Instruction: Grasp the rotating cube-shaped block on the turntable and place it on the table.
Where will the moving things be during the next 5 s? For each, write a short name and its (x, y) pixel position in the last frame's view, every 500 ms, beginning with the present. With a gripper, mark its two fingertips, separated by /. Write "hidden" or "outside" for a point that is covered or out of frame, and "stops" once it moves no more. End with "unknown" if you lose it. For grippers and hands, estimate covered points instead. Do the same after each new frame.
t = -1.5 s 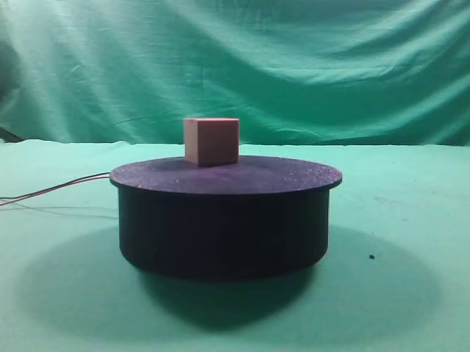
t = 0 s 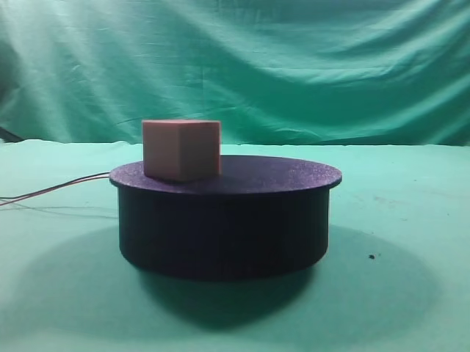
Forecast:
reddish cube block: (181, 150) (218, 150) (254, 150) (289, 132) (323, 90) (357, 49) (415, 136) (443, 208) (443, 214) stops
black robot gripper: outside outside outside (431, 19)/(459, 18) (397, 23)/(434, 25) (363, 27)/(410, 32) (400, 133)/(443, 132) (421, 131)/(462, 132) outside outside outside

